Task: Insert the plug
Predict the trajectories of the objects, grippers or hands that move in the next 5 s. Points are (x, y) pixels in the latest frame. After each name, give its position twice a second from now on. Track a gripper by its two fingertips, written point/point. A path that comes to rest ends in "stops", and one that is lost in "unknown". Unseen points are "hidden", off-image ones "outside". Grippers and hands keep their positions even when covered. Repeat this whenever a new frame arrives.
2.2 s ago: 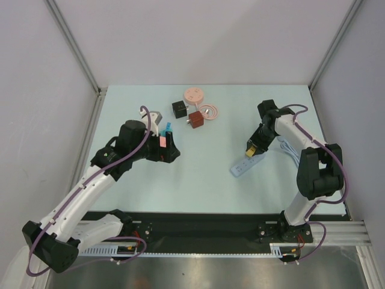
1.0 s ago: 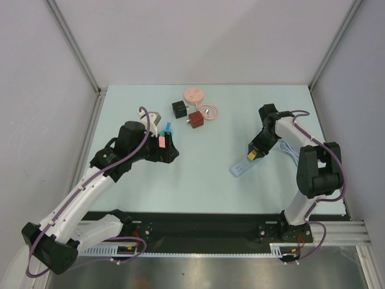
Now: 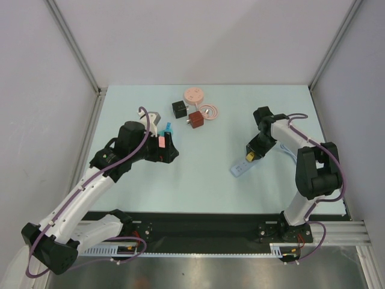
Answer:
red cube plug adapter: (196, 120) (196, 120) (196, 120) (196, 120) (196, 120) (196, 120) (196, 120) (196, 120) (196, 120) (194, 122) (192, 131)
robot's left gripper: (158, 149)/(178, 152) (157, 149)/(177, 152) (156, 148)/(175, 151) (154, 147)/(174, 150) (154, 148)/(174, 150) (145, 143)/(166, 143) (145, 138)/(166, 139) (141, 136)/(162, 137) (141, 137)/(162, 137) (142, 137)/(163, 138) (144, 137)/(165, 139)
robot's right gripper: (249, 156)/(253, 160) (248, 158)/(252, 162) (248, 158)/(253, 161) (252, 151)/(266, 160) (259, 142)/(262, 143) (258, 152)/(259, 152) (226, 125)/(240, 128) (202, 122)/(211, 112) (200, 124)/(201, 109) (197, 128)/(196, 113) (193, 131)/(191, 118)

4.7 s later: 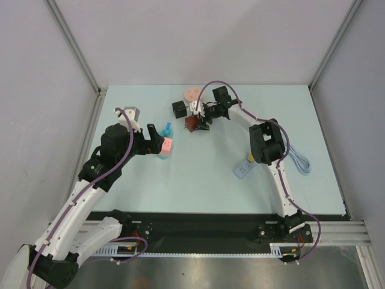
red cube plug adapter: (192, 123) (192, 138) (195, 148) (195, 147) (198, 144) (199, 144) (197, 146) (193, 146) (192, 144) (190, 138) (189, 131)
robot's left gripper: (142, 137)/(163, 138) (148, 139)/(168, 142) (154, 142)/(173, 143) (171, 157)/(184, 152) (182, 160)/(188, 149) (187, 153)/(189, 139) (188, 152)/(190, 139) (188, 152)/(190, 140) (188, 149)/(189, 140) (190, 142)/(191, 135) (187, 127)/(188, 125)
robot's right gripper: (194, 129)/(192, 116) (195, 142)/(193, 129) (198, 153)/(199, 140) (194, 158)/(195, 146) (199, 153)/(198, 144) (199, 153)/(198, 146) (197, 155)/(196, 147) (192, 154)/(191, 147) (192, 153)/(191, 145) (195, 157)/(201, 143) (198, 149)/(218, 132)

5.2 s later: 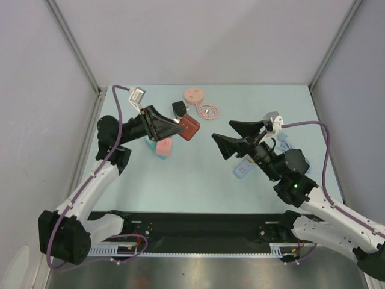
red cube plug adapter: (188, 128) (186, 126) (186, 126) (186, 125) (207, 136) (230, 147) (245, 158) (246, 164) stops
robot's left gripper: (184, 125)/(184, 127) (183, 123)/(180, 128) (183, 123)/(180, 129) (183, 122)/(180, 128) (183, 127)/(184, 133) (168, 126)/(182, 131) (161, 131)/(177, 135) (158, 133)/(175, 135) stops
robot's right gripper: (212, 134)/(228, 122) (194, 136)/(199, 122) (184, 130)/(187, 120) (182, 127)/(186, 119) (199, 120)/(203, 112) (238, 119)/(251, 114) (239, 160)/(249, 154) (242, 169)/(250, 161) (240, 164)/(248, 156) (240, 167)/(248, 159) (240, 167)/(248, 159)

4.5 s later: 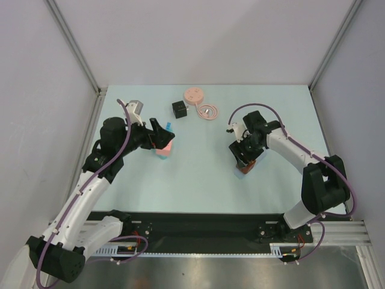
robot's right gripper: (240, 167)/(248, 159) (240, 167)/(248, 159) (240, 169)/(249, 161) (239, 169)/(248, 160) (238, 170)/(247, 162) (235, 168)/(244, 161) (237, 172)/(249, 161) (240, 165)/(253, 155) (245, 164)/(245, 164) (244, 151)/(244, 151) (245, 164)/(245, 164)

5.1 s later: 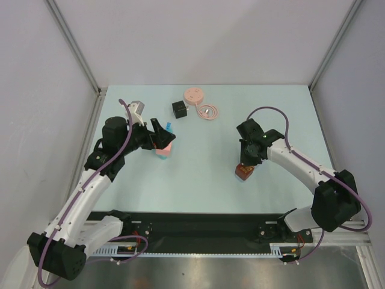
small yellow plug: hidden hidden hidden (253, 159) hidden (261, 164) hidden hidden hidden hidden (255, 160)
red cube plug adapter: (244, 171) (244, 171) (245, 170) (245, 170) (247, 172) (252, 175) (249, 174) stops
black cube plug adapter: (179, 109) (179, 109) (179, 109) (179, 109) (180, 109) (181, 110) (181, 111) (182, 111) (183, 110) (192, 114) (208, 132)
robot's left gripper: (158, 134)/(174, 135) (157, 134)/(174, 135) (155, 134)/(173, 133) (155, 100)/(172, 95) (164, 104)/(179, 102) (174, 111)/(188, 110) (178, 113)/(193, 117) (174, 100)/(187, 112) (181, 106)/(188, 112) (185, 111)/(195, 115) (206, 119)/(211, 126)
robot's right gripper: (245, 165)/(245, 165) (248, 167)/(248, 167) (250, 160)/(252, 160) (228, 156)/(237, 155) (225, 165)/(234, 164) (238, 163)/(248, 162) (237, 163)/(248, 162) (235, 163)/(247, 161) (236, 163)/(248, 160) (236, 162)/(248, 159) (221, 146)/(238, 136)

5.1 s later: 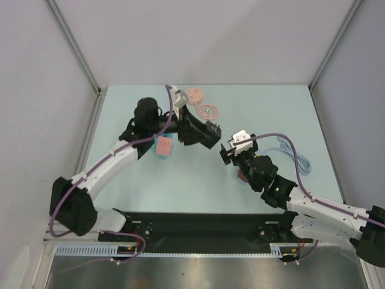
black cube plug adapter: (210, 135) (207, 135) (203, 120) (200, 111) (199, 113) (202, 116) (202, 120) (203, 120) (215, 123) (242, 122) (249, 135)
robot's left gripper: (207, 127)/(210, 137) (206, 122)/(210, 134) (199, 116)/(205, 110) (195, 114)/(199, 106) (194, 116)/(198, 107) (199, 121)/(203, 112) (198, 125)/(202, 116) (199, 129)/(205, 116) (176, 114)/(187, 106) (183, 106)/(196, 105) (196, 106)/(209, 106)
robot's right gripper: (222, 143)/(239, 134) (229, 142)/(251, 133) (219, 136)/(234, 124) (205, 131)/(211, 121) (204, 130)/(208, 121) (202, 126)/(204, 118) (202, 122)/(203, 117) (203, 123)/(204, 117) (213, 128)/(222, 119) (238, 125)/(254, 121) (242, 141)/(255, 137)

